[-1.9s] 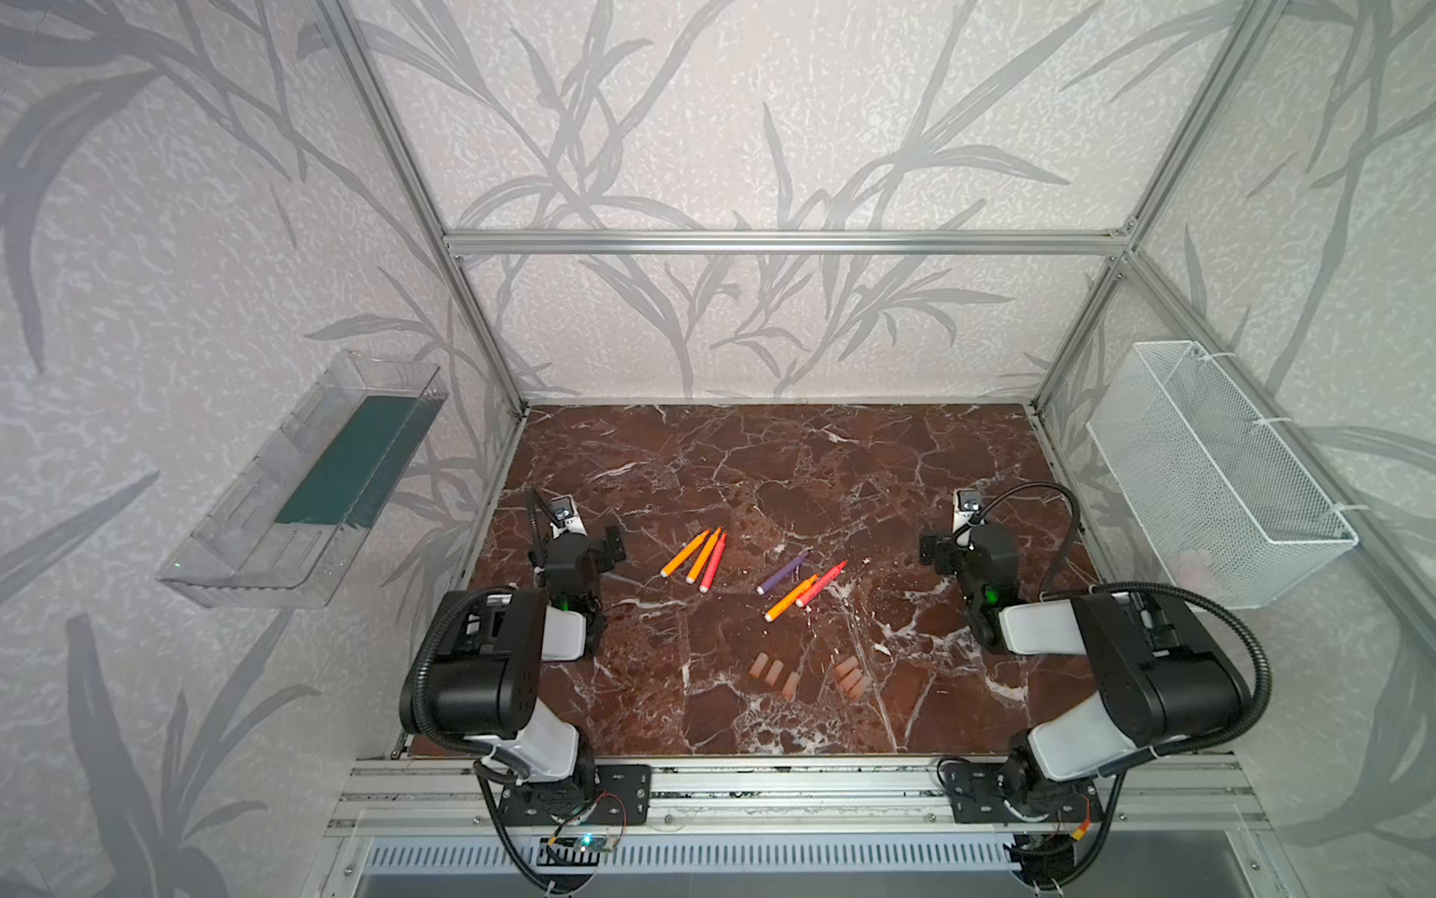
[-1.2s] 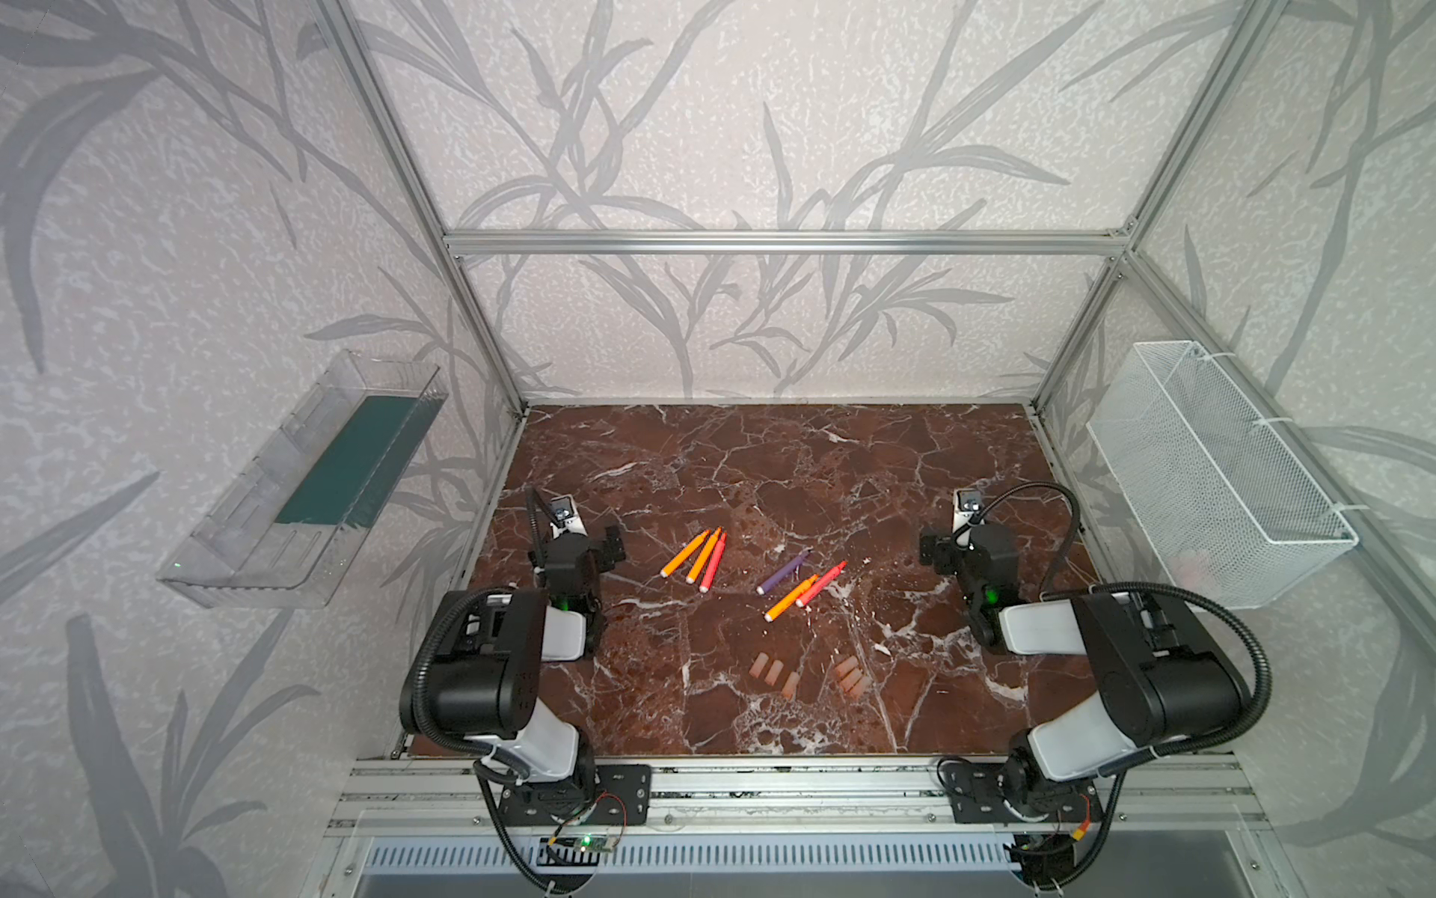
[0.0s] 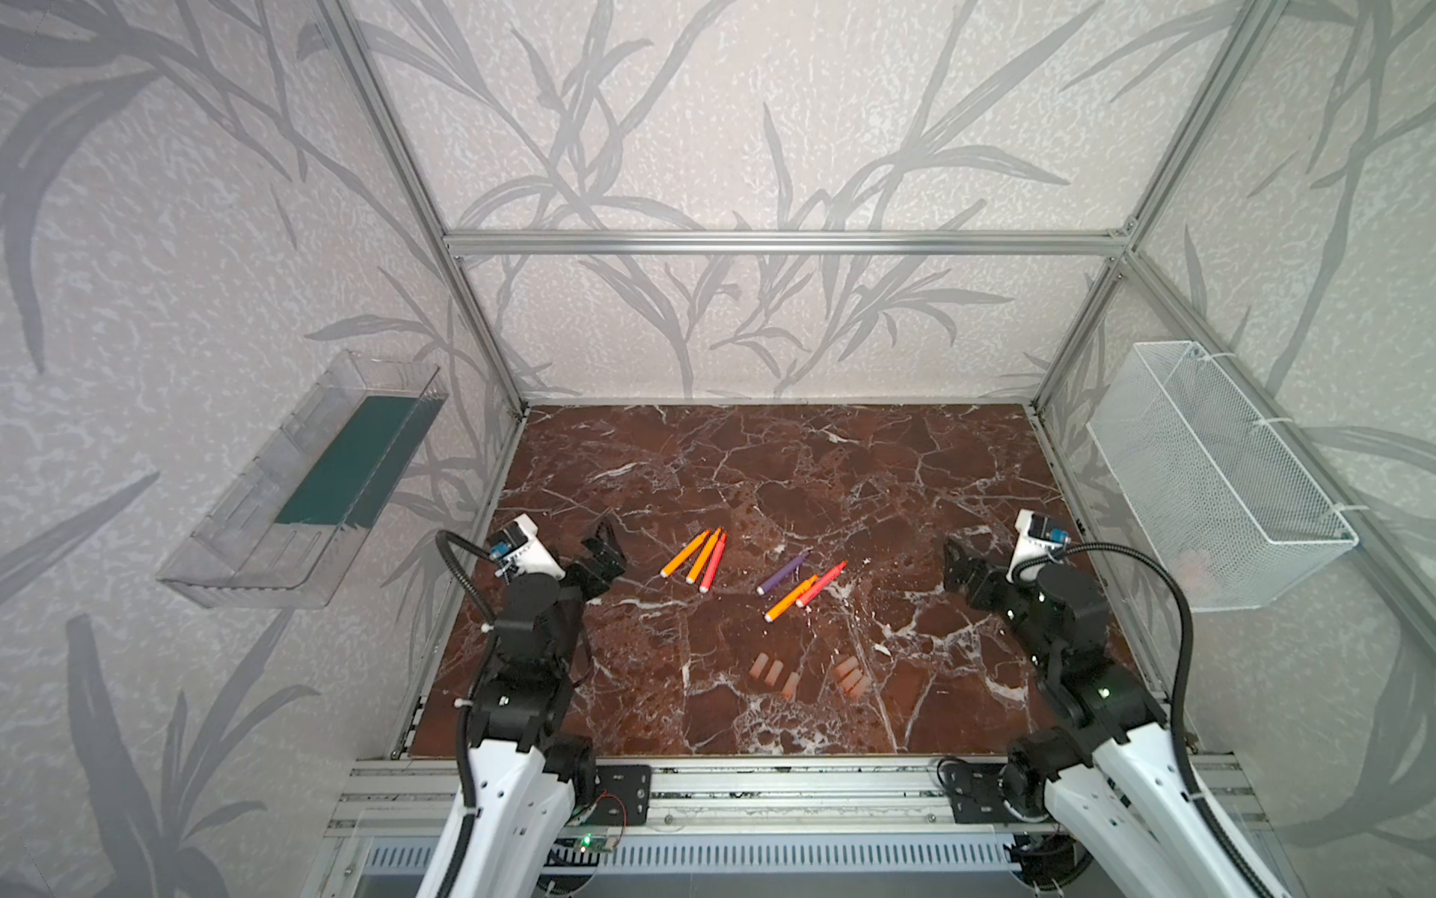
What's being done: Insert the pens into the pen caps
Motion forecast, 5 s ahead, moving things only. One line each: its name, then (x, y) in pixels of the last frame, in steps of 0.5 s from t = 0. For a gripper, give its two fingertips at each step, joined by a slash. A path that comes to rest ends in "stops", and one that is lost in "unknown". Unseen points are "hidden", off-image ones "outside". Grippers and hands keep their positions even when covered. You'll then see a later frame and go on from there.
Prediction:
pink pen: (821, 584) (821, 584) hidden hidden hidden hidden hidden hidden (871, 599) (878, 604) (880, 607)
left gripper: (604, 521)/(622, 561) (722, 577)/(711, 615) (787, 586)/(775, 615) (851, 595)/(838, 615) (865, 593)/(848, 613) (864, 590)/(844, 611) (859, 590)/(848, 606) (855, 600)/(845, 616) (862, 611)/(856, 626) (875, 620)/(871, 638) (876, 622)/(873, 640)
right gripper: (949, 541)/(947, 584) (945, 559)/(938, 593) (942, 561)/(934, 594) (938, 563)/(930, 595) (937, 563)/(928, 595) (936, 563)/(927, 595) (936, 563)/(927, 595) (899, 568)/(899, 601) (887, 576)/(886, 608) (893, 584)/(886, 616) (893, 590)/(888, 620)

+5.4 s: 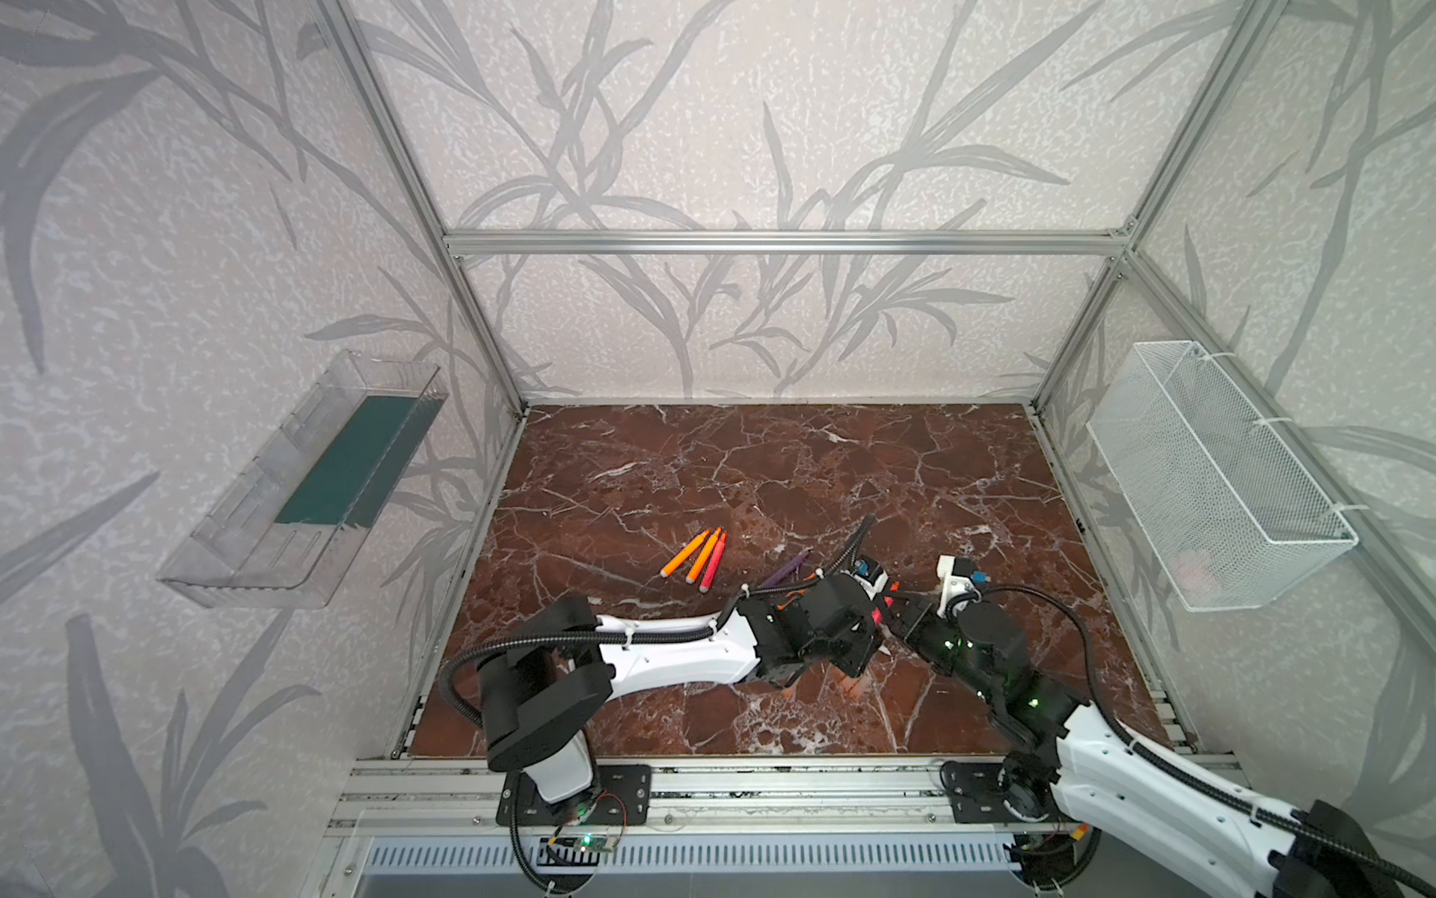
pink pen: (882, 608) (885, 613) (859, 599) (773, 560) (711, 561) (700, 584) stops
left gripper: (877, 624)/(875, 642) (881, 629)/(878, 645) (855, 620)/(853, 636) (778, 586)/(773, 602) (719, 587)/(714, 603) (709, 606)/(702, 622) (720, 613)/(714, 626) stops
right gripper: (893, 595)/(889, 624) (898, 598)/(893, 627) (890, 594)/(893, 625) (858, 607)/(873, 643) (835, 654)/(854, 689) (846, 685)/(859, 716) (828, 671)/(837, 703) (835, 662)/(839, 685) (818, 661)/(823, 682) (801, 661)/(807, 680) (786, 660)/(793, 678)

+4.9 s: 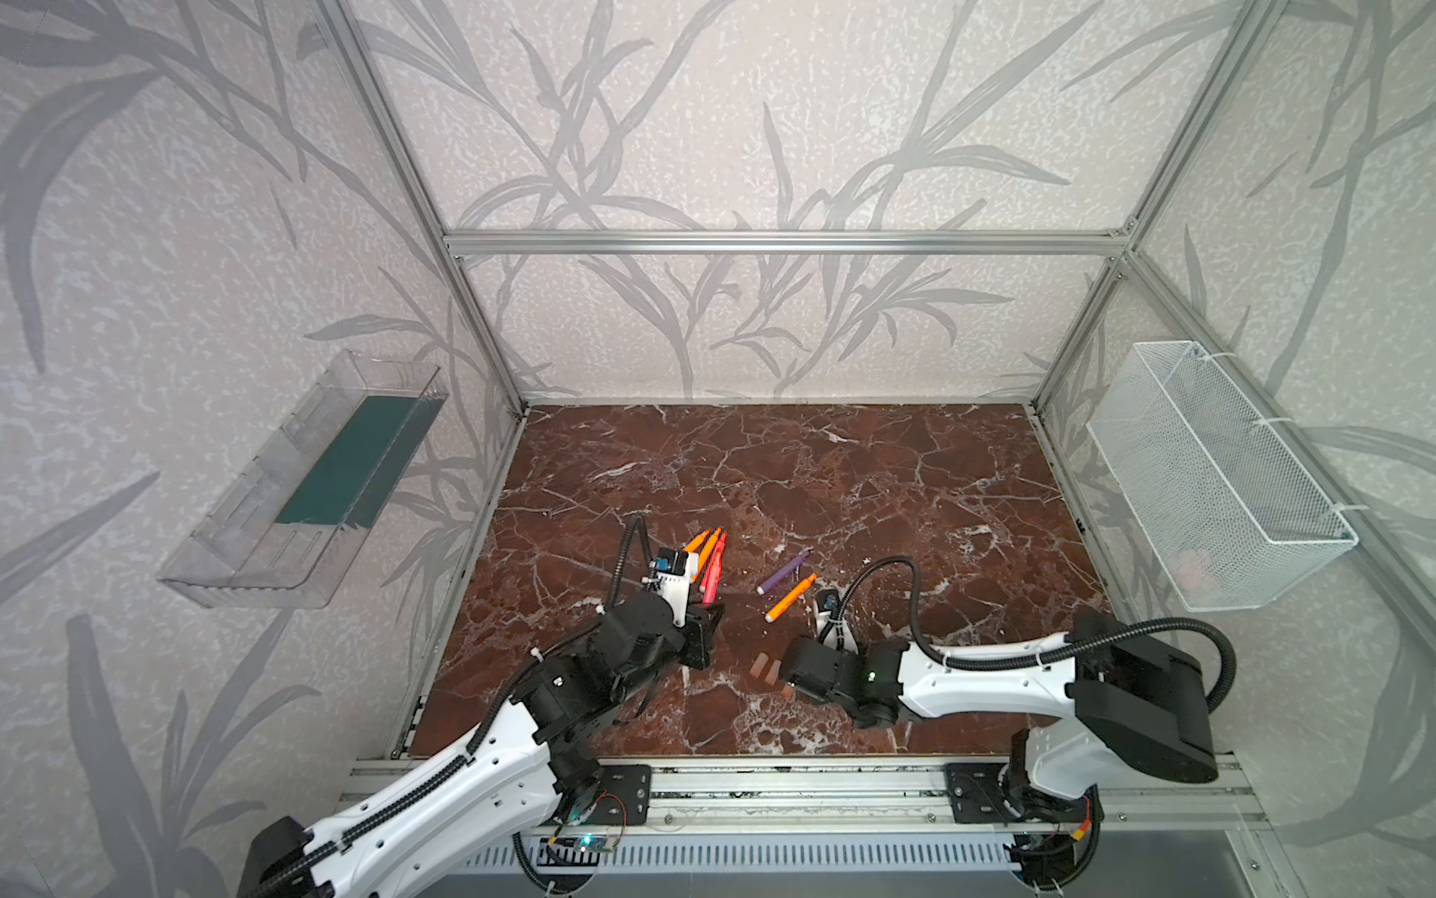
pink pen: (711, 584) (708, 585) (714, 591) (733, 594) (754, 598) (774, 606) stops
translucent pink pen cap: hidden hidden hidden (828, 555) (818, 551) (801, 546) (794, 544) (788, 542) (780, 545) (777, 553) (781, 560)
left gripper: (722, 606)/(716, 620) (719, 606)/(714, 621) (726, 609)/(720, 626) (749, 609)/(741, 627) (771, 613)/(763, 632) (788, 622)/(781, 642) stops
right gripper: (788, 660)/(794, 678) (784, 660)/(791, 678) (803, 652)/(807, 669) (822, 585)/(824, 600) (817, 538)/(820, 556) (803, 530)/(805, 550) (796, 529)/(799, 549) (788, 528)/(792, 548) (780, 532)/(786, 552) (777, 540)/(784, 559) (781, 549)/(788, 567)

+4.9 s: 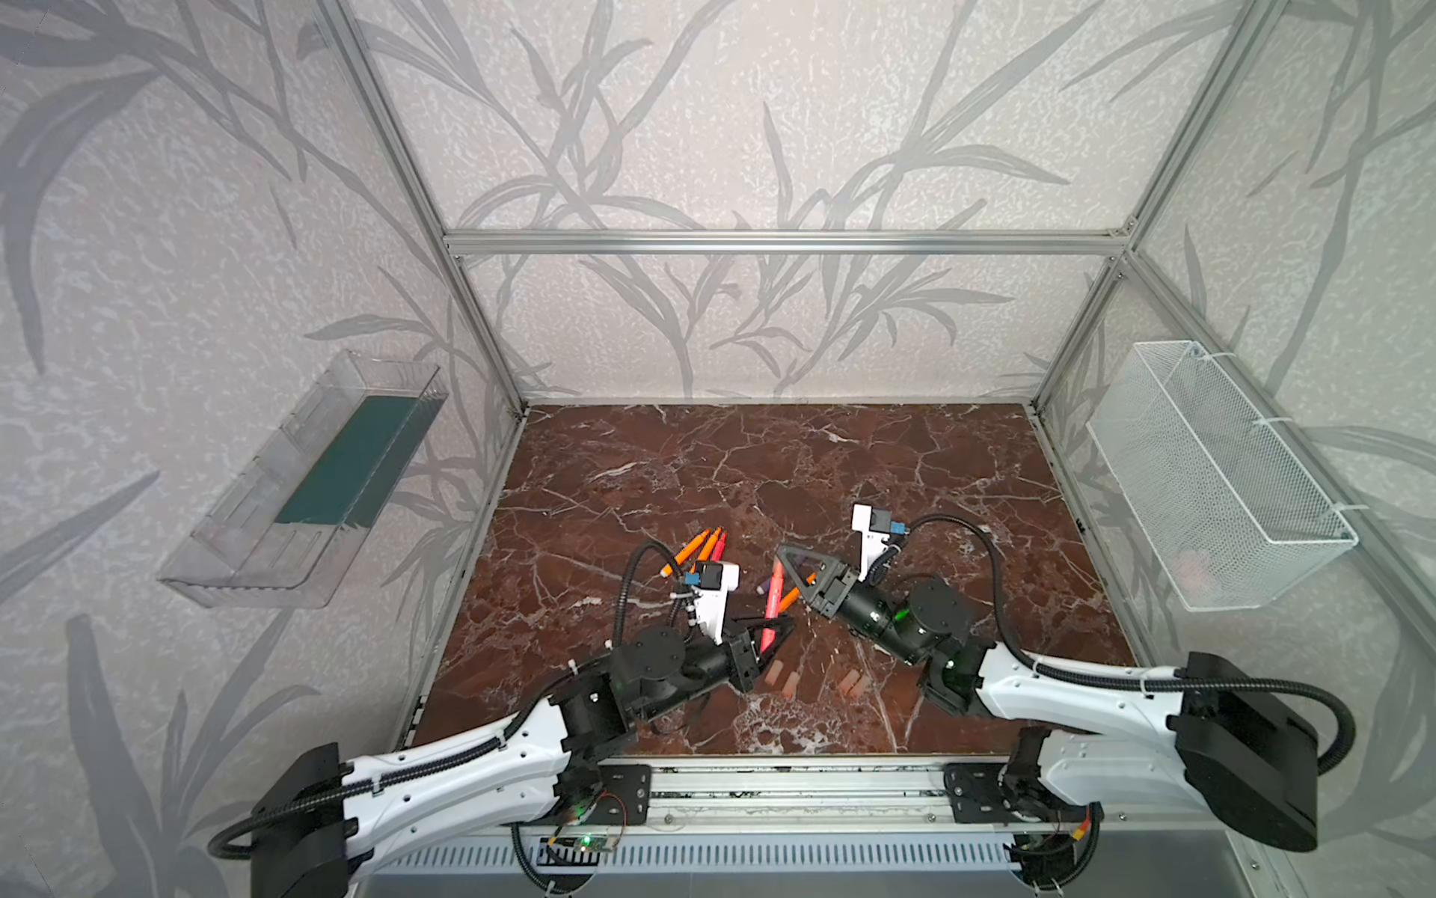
pink pen: (772, 606) (775, 599) (782, 594) (795, 606) (797, 607) (793, 601) (783, 592) (780, 592) (777, 599) (785, 597) (824, 603)
translucent pink pen cap: (779, 559) (784, 554) (793, 552) (809, 568) (811, 569) (808, 562) (799, 558) (795, 556) (796, 562) (803, 557) hidden
right gripper: (779, 548)/(785, 566) (788, 561)/(791, 578) (802, 561)/(801, 580) (810, 542)/(814, 566) (799, 541)/(810, 568) (797, 537)/(807, 565) (793, 533)/(800, 562) (789, 532)/(796, 560) (788, 536)/(794, 565) (779, 575)/(779, 593) (815, 580)/(817, 604)

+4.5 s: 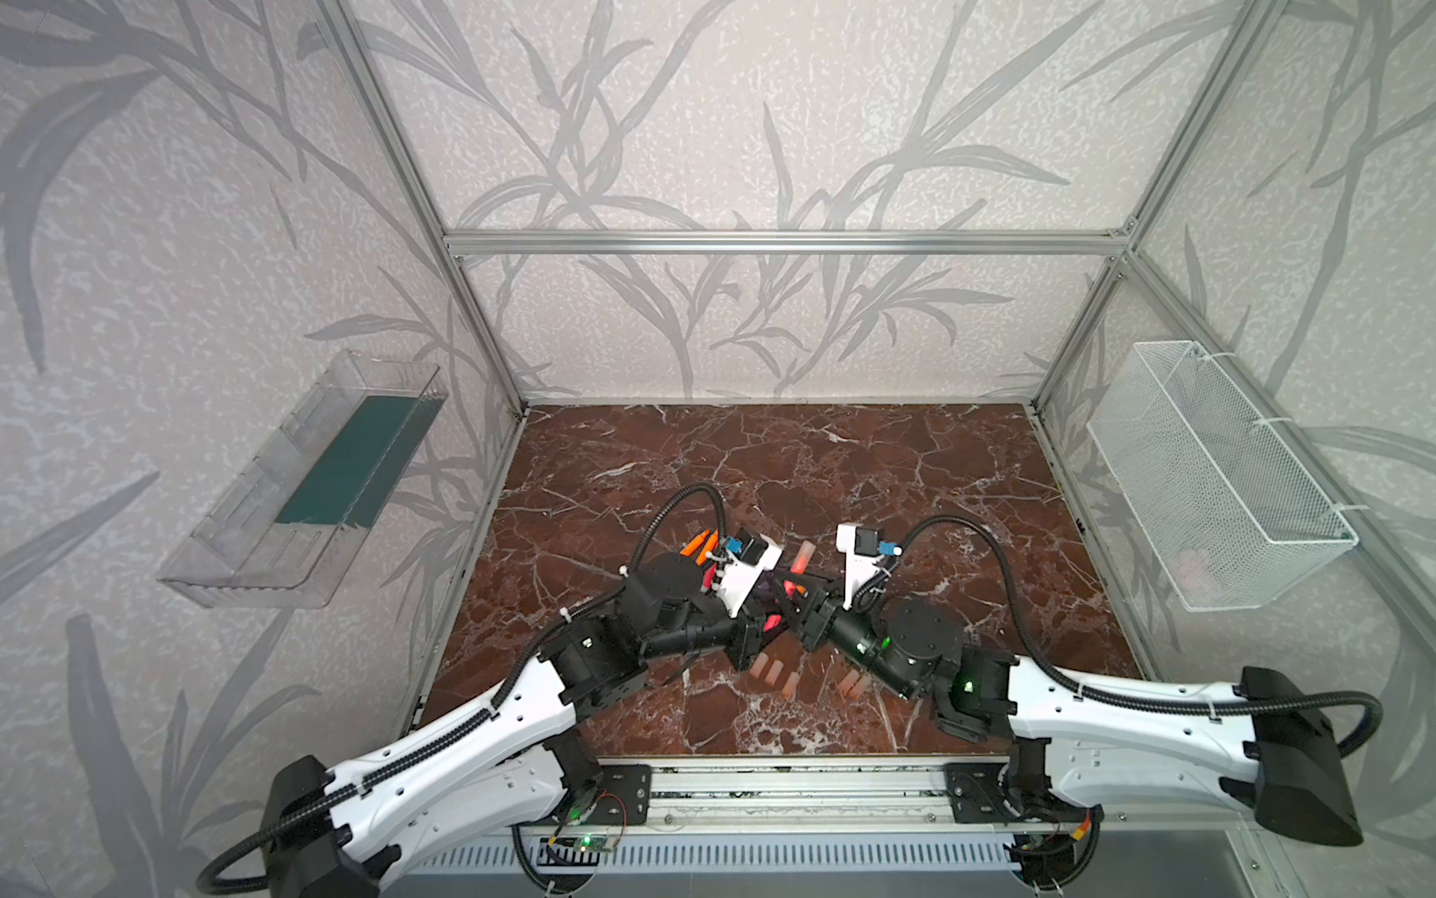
pink pen: (785, 597) (824, 603) (862, 608) stops
translucent pink pen cap: (803, 557) hidden hidden hidden hidden hidden hidden hidden (871, 575) stops
left gripper: (792, 608)/(783, 626) (775, 608)/(766, 630) (758, 608)/(749, 634) (750, 614)/(741, 643) (751, 622)/(741, 652) (759, 620)/(748, 650) (768, 618)/(756, 649) (792, 614)/(775, 642) (815, 606)/(799, 629) stops
right gripper: (779, 575)/(779, 593) (815, 580)/(817, 604) (851, 586)/(855, 615) (860, 591)/(877, 613) (851, 594)/(886, 603) (853, 591)/(890, 600) (857, 584)/(891, 594) (872, 572)/(886, 595) (890, 572)/(888, 612) (892, 575)/(891, 620) (885, 579)/(890, 624)

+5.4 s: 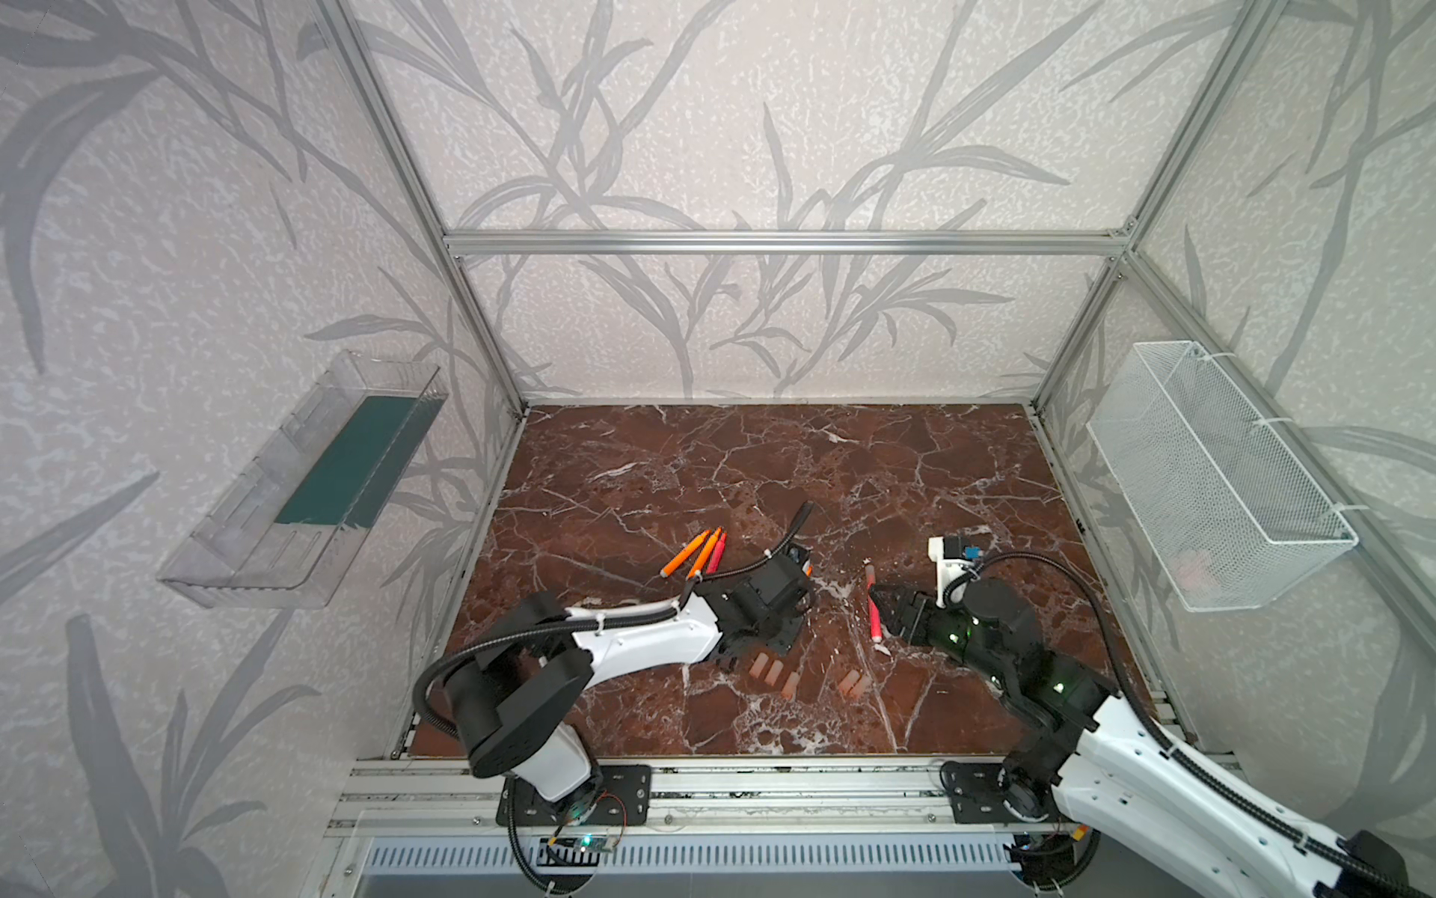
orange pen: (792, 588) (802, 595) (811, 603) (818, 609) (814, 611) (810, 613) (801, 601) (756, 565) (712, 544) stops
left gripper: (801, 608)/(792, 622) (806, 616)/(797, 629) (811, 623)/(802, 636) (815, 629)/(805, 643) (816, 632)/(805, 646) (817, 635)/(805, 649) (809, 619)/(800, 634) (768, 583)/(762, 599) (723, 568)/(721, 583) stops
right gripper: (871, 588)/(889, 633) (856, 588)/(869, 630) (842, 588)/(850, 627) (828, 589)/(833, 625) (817, 593)/(826, 629) (805, 597)/(819, 633) (811, 594)/(827, 633) (823, 613)/(841, 651) (813, 654)/(827, 688) (787, 669)/(796, 701) (772, 667)/(783, 698)

